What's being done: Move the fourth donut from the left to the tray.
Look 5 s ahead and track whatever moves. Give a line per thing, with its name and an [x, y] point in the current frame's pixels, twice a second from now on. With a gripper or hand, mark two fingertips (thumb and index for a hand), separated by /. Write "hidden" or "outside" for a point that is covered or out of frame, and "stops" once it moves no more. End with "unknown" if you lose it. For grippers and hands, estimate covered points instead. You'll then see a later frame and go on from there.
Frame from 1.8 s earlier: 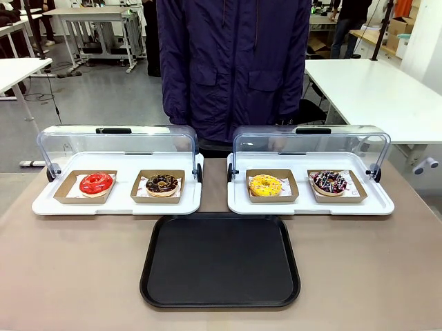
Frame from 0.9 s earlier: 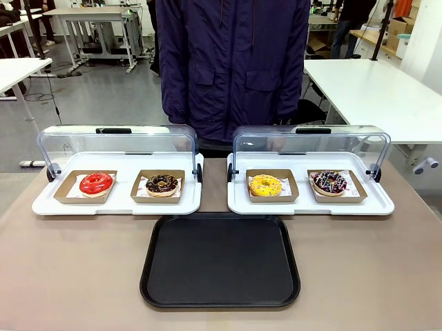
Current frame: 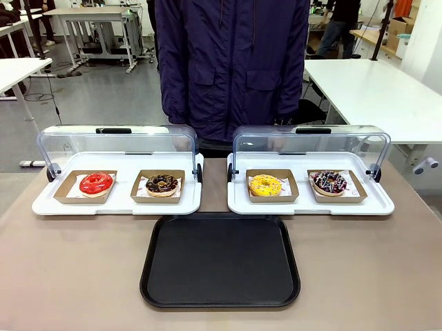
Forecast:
hand on the right: [270, 148]/[276, 154] [270, 148]/[276, 154] [270, 148]/[276, 154] [270, 148]/[276, 154] [270, 148]/[276, 154] [271, 148]/[276, 154] [271, 148]/[276, 154] [271, 148]/[276, 154] [297, 136]/[301, 147] [330, 122]/[333, 137] [349, 114]/[351, 131]

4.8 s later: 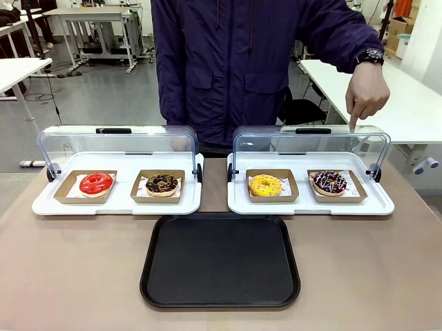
hand on the left: [186, 148]/[182, 155] [177, 149]/[172, 157] [163, 149]/[158, 157] [179, 149]/[174, 157] [187, 149]/[182, 156] stops
robot's right gripper: outside outside outside outside [421, 145]/[432, 163] [387, 183]/[402, 212] [381, 187]/[395, 216] [377, 185]/[389, 213] [361, 180]/[370, 207] [352, 179]/[360, 205] [349, 181]/[357, 206]

